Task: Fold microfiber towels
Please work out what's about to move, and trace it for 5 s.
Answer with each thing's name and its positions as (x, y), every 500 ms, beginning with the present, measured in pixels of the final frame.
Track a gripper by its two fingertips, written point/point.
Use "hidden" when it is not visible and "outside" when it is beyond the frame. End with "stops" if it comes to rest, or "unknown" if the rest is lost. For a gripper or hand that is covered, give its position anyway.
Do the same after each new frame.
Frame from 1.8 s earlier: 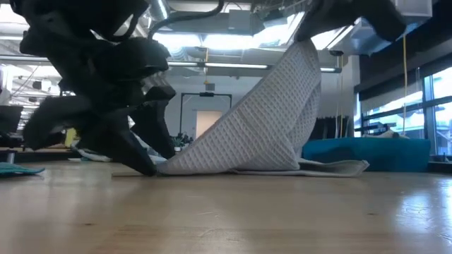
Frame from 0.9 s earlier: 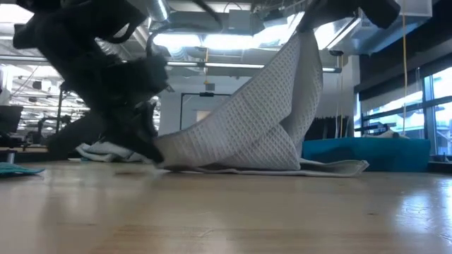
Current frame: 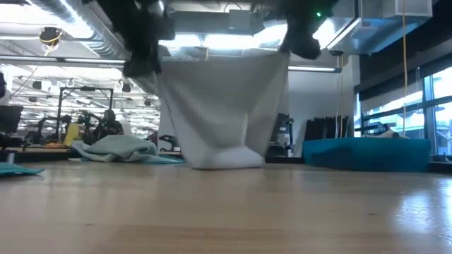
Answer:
light grey waffle towel: (225, 107) (237, 105) (250, 103) (260, 119) (265, 161) (267, 162) (258, 162) (258, 167) (257, 171) stops
robot's left gripper: (161, 73)/(161, 73) (161, 26)/(161, 26) (145, 8)/(145, 8) (74, 53)/(74, 53) (133, 139)/(133, 139) (162, 132)/(162, 132) (153, 138)/(153, 138) (156, 153)/(156, 153) (158, 146)/(155, 152) (171, 149)/(168, 154) (160, 136)/(155, 147)
robot's right gripper: (282, 50)/(282, 50) (280, 29)/(280, 29) (350, 21)/(349, 21) outside (379, 112)/(379, 112) (344, 120)/(343, 120) (337, 140)/(337, 140) (336, 149)/(336, 149) (336, 149)/(329, 142) (325, 133)/(317, 128) (337, 137)/(328, 133)

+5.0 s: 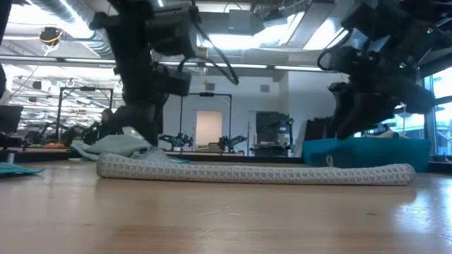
light grey waffle towel: (254, 171) (254, 171) (254, 171) (254, 171) (256, 171) (254, 168) (234, 156) (213, 152) (197, 148) (190, 141) (185, 133)
robot's left gripper: (160, 136)/(155, 147) (170, 108)/(164, 113) (135, 136)/(111, 148) (128, 154)/(106, 169) (123, 162)/(114, 170) (153, 137)/(153, 138) (144, 116)/(144, 116) (115, 109)/(115, 109) (89, 93)/(88, 93) (96, 94)/(86, 94) (19, 110)/outside
robot's right gripper: (337, 137)/(328, 133) (396, 116)/(367, 115) (394, 166)/(366, 154) (357, 125)/(339, 116) (345, 116)/(332, 109) (278, 96)/(272, 97) (180, 72)/(192, 82) (89, 101)/(124, 102) (97, 108)/(111, 108) (97, 132)/(98, 132) (125, 118)/(125, 118)

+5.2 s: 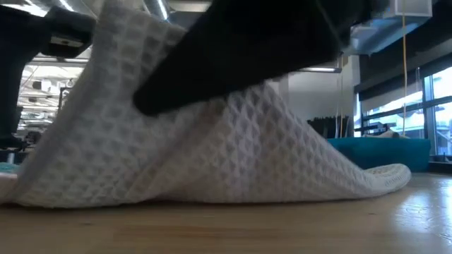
light grey waffle towel: (184, 131) (184, 129) (191, 127) (199, 120) (202, 116) (218, 113) (281, 114) (328, 133) (335, 155) (335, 165) (335, 171)
robot's left gripper: outside (49, 173)/outside (86, 166)/(28, 195) (81, 172)/(18, 200) (104, 158)/(62, 179) (71, 161)/(70, 161) (164, 90)/(163, 90) (238, 100)/(238, 100) (258, 114)/(258, 114) (266, 164)/(266, 164) (264, 165)/(264, 167)
robot's right gripper: (140, 91)/(141, 91) (141, 81)/(142, 81) (144, 60)/(145, 60) (175, 29)/(176, 29) (178, 32)/(179, 32) (192, 26)/(194, 26) (309, 44)/(308, 44) (374, 74)/(374, 73) (362, 119)/(362, 118) (368, 161)/(368, 160) (365, 165)/(366, 162)

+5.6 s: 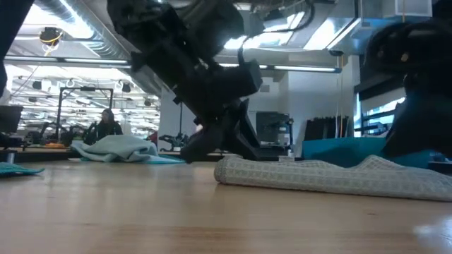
light grey waffle towel: (335, 179) (335, 179) (335, 179) (336, 178) (337, 177) (336, 176) (337, 167) (338, 157) (335, 147) (312, 132) (290, 117)
robot's left gripper: (258, 149)/(255, 158) (256, 139)/(249, 149) (244, 139)/(235, 151) (254, 169)/(239, 185) (267, 167)/(255, 185) (258, 155)/(247, 175) (258, 157)/(248, 176) (247, 146)/(240, 165) (205, 146)/(194, 166) (192, 142)/(179, 164) (191, 144)/(178, 166)
robot's right gripper: (387, 153)/(392, 138) (396, 117)/(400, 110) (400, 169)/(375, 142) (409, 198)/(380, 166) (362, 182)/(348, 159) (314, 198)/(310, 170) (314, 188)/(308, 168) (314, 192)/(314, 191) (303, 121)/(303, 121) (288, 57)/(288, 57) (285, 87)/(285, 86)

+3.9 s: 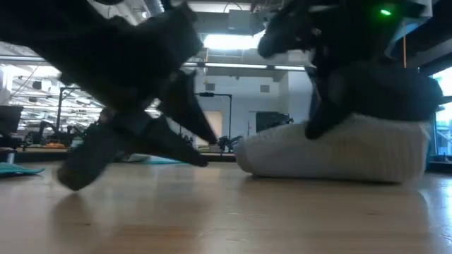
light grey waffle towel: (339, 150) (317, 135) (295, 120) (307, 131) (345, 127) (366, 128) (376, 130) (386, 135) stops
robot's left gripper: (213, 145)/(204, 165) (191, 143)/(178, 165) (192, 141)/(180, 163) (185, 152)/(172, 173) (180, 159)/(167, 180) (180, 160)/(167, 181) (180, 160)/(168, 181) stops
robot's right gripper: (311, 136)/(311, 135) (290, 64)/(290, 64) (285, 79)/(285, 79) (303, 112)/(304, 112) (354, 111)/(354, 111) (366, 120)/(367, 119) (371, 123)/(374, 120) (364, 110)/(370, 102) (376, 136)/(382, 130) (379, 160)/(383, 155) (361, 138)/(364, 133)

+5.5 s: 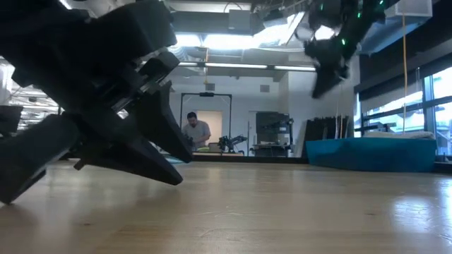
teal microfiber towel: hidden (16, 169) (16, 169) (16, 169) (16, 169) (16, 169) (16, 169) (16, 170) (15, 171) (15, 171) (42, 152)
robot's left gripper: (188, 164)/(178, 183) (181, 138)/(160, 149) (62, 121)/(38, 121) (22, 137)/(1, 139) (31, 151)/(25, 155) (42, 152)/(47, 156) (23, 168)/(28, 174) (2, 158)/(5, 166) outside outside (55, 139)/(55, 139)
robot's right gripper: (314, 99)/(318, 100) (271, 56)/(268, 65) (284, 108)/(281, 112) (258, 110)/(257, 111) (266, 126)/(262, 122) (265, 144)/(260, 136) (270, 154)/(262, 146) (262, 149)/(256, 142) (262, 149)/(255, 143) (261, 148)/(254, 142) (258, 144)/(251, 137)

